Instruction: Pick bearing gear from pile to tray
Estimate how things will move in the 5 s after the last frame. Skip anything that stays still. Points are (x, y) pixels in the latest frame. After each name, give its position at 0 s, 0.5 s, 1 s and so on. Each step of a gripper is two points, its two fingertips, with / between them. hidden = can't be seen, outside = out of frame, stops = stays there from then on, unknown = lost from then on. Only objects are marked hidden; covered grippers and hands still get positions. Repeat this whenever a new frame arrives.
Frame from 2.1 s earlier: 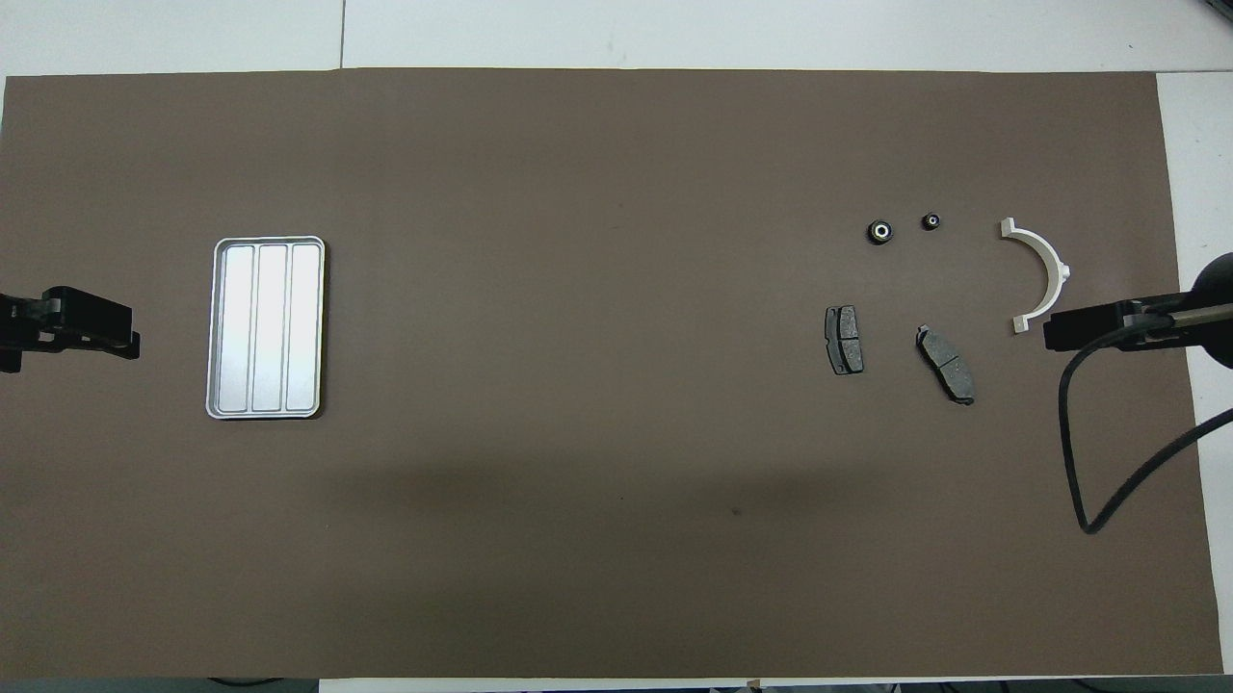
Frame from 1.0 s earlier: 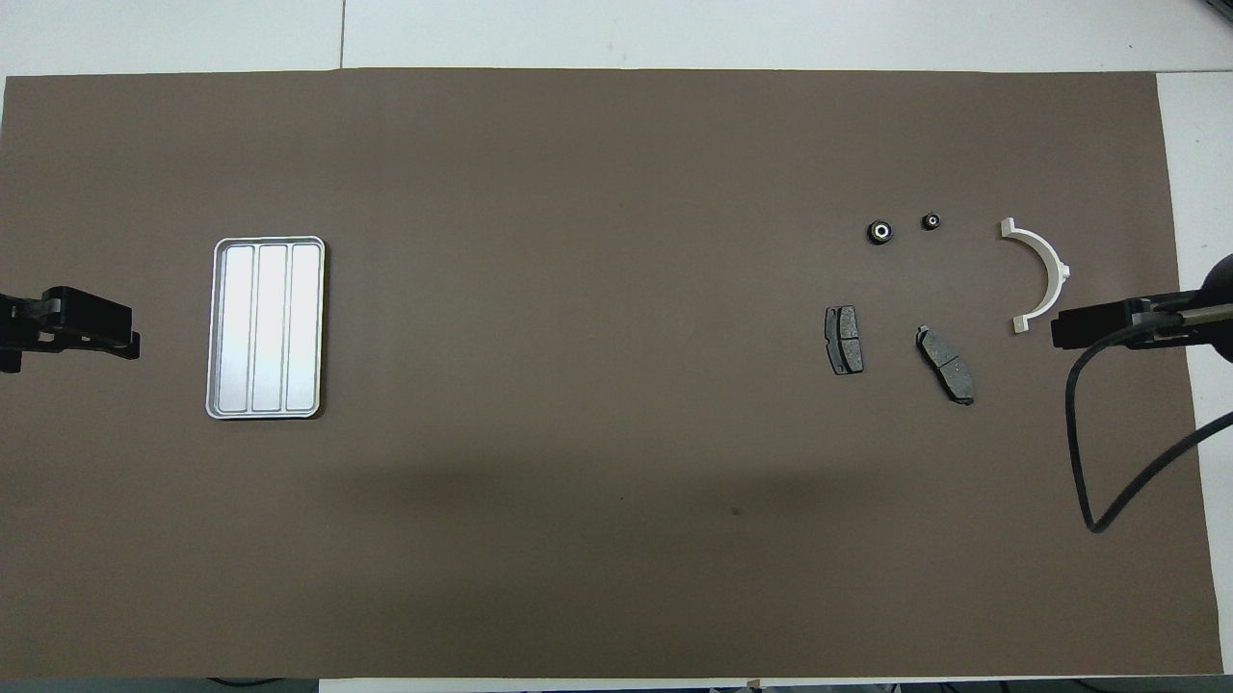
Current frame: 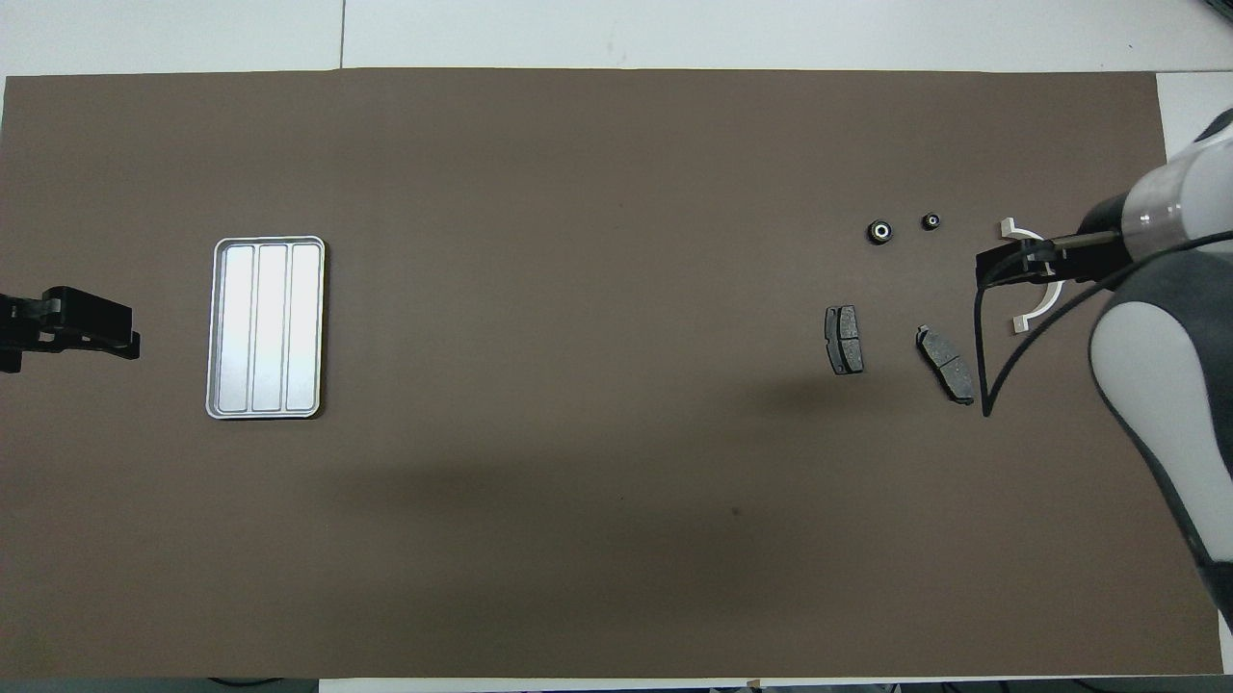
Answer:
robot's right gripper: (1074, 271)/(982, 277) (964, 241)/(892, 246) (927, 243)/(860, 244) (914, 242)/(850, 240) (907, 237)/(858, 235) (897, 233)/(871, 232) (902, 236)/(877, 235) (815, 260)/(783, 253) (587, 346)/(560, 330) (535, 362)/(513, 347) (543, 354)/(523, 341)

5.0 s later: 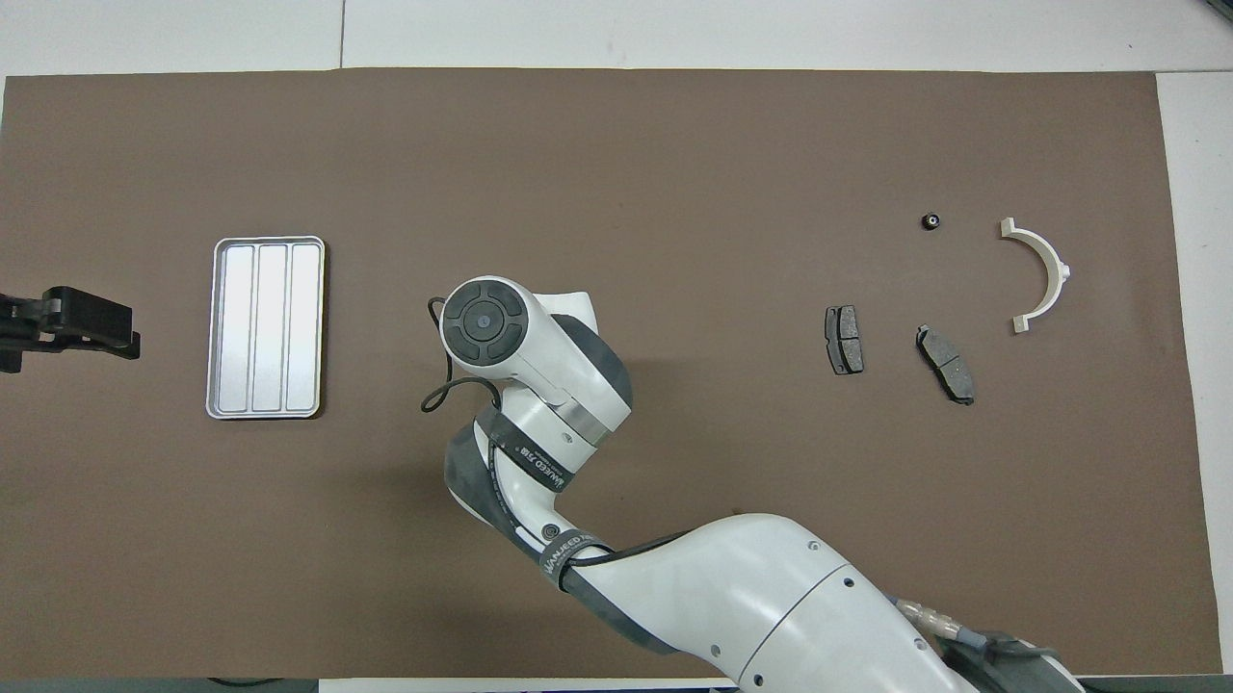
larger black bearing gear: hidden hidden hidden (537, 352) (537, 352) hidden hidden hidden (362, 341) (259, 359) (241, 363)
robot's left gripper: (125, 345)/(13, 358) (134, 329)/(24, 348) (355, 295)/(270, 327) (536, 312)/(473, 343) (554, 319)/(496, 349) (564, 333)/(509, 362) (554, 336)/(518, 355) (539, 338)/(517, 349) (408, 327)/(383, 336) (249, 350)/(222, 353) (254, 354)/(228, 353)
robot's right gripper: (543, 354)/(523, 341) (576, 362)/(533, 332) (720, 252)/(642, 226) (981, 174)/(903, 182) (980, 195)/(911, 204) (961, 205)/(897, 212) (959, 215)/(898, 222) (959, 222)/(913, 227) (950, 225)/(923, 228) (944, 230)/(928, 232) (877, 256)/(856, 256)

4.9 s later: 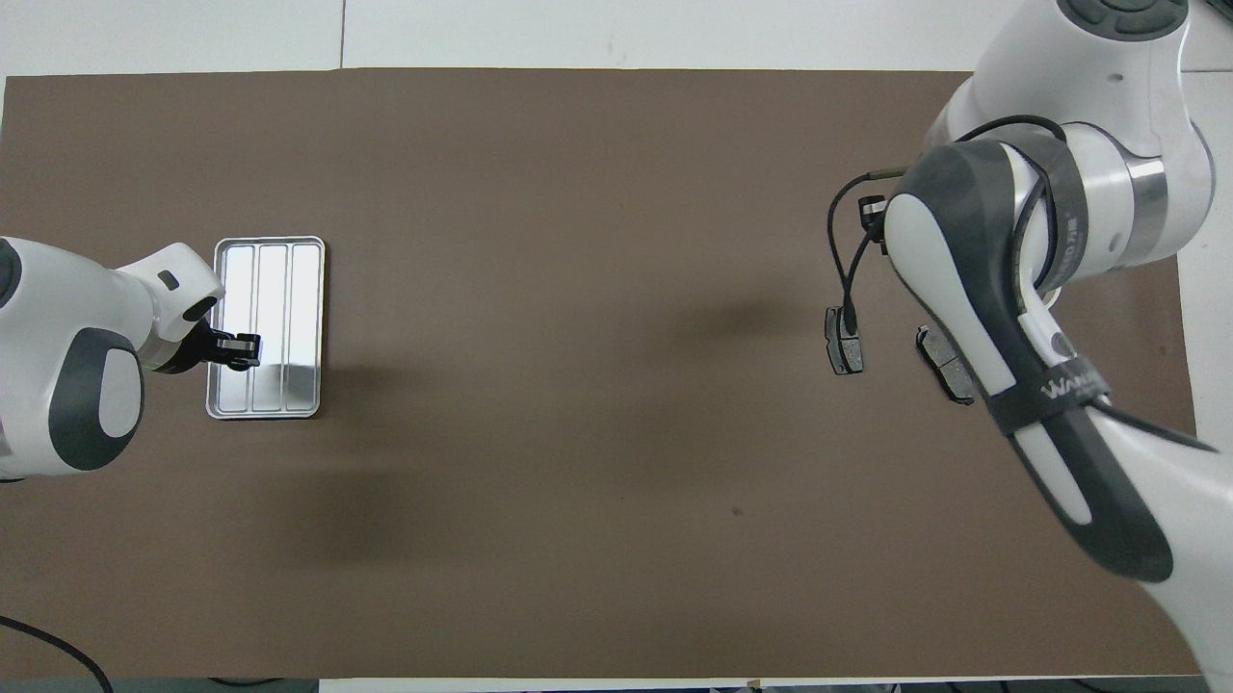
larger black bearing gear: (239, 362) (256, 373) (260, 375) stops
robot's left gripper: (251, 353)/(225, 352) (266, 365)/(241, 364) (269, 366)/(244, 365) (276, 368)/(251, 367) (294, 356)/(228, 360) (394, 320)/(329, 348) (563, 324)/(503, 356) (554, 327)/(511, 350) (551, 335)/(515, 354) (527, 335)/(512, 343) (291, 292)/(273, 297)
robot's right gripper: (902, 246)/(882, 247) (640, 340)/(621, 331) (542, 365)/(527, 355) (536, 357)/(522, 347) (553, 368)/(526, 349) (649, 283)/(582, 238) (849, 228)/(763, 203) (1027, 205)/(930, 206) (1111, 279)/(1008, 296) (1145, 330)/(1037, 346) (1160, 324)/(1052, 337)

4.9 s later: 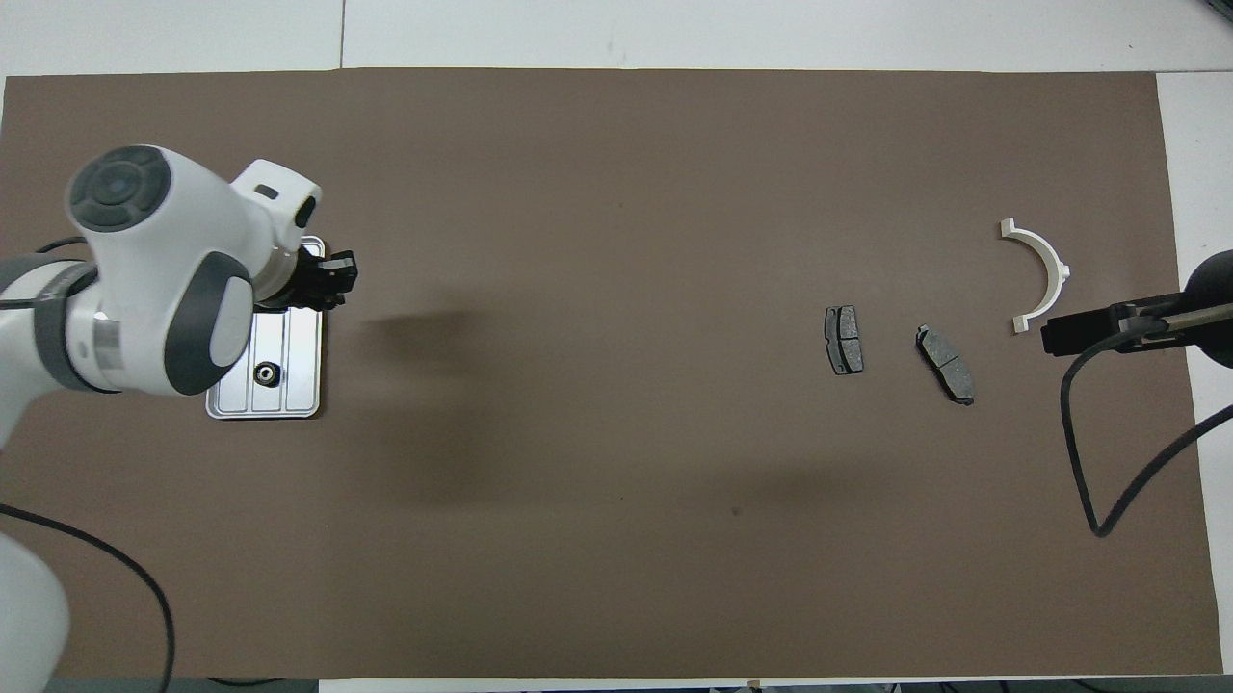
smaller black bearing gear: (329, 300) (290, 302) (272, 307) stops
robot's left gripper: (311, 292)/(293, 297) (276, 288)/(259, 292) (276, 302)/(260, 306) (274, 303)/(257, 306) (273, 304)/(257, 308) (269, 284)/(209, 298) (192, 305)/(103, 324) (174, 315)/(80, 335) (175, 317)/(82, 337) (175, 317)/(82, 337) (168, 320)/(73, 341)
robot's right gripper: (1160, 324)/(1052, 338) (1171, 320)/(1062, 332) (1189, 302)/(1076, 315) stops

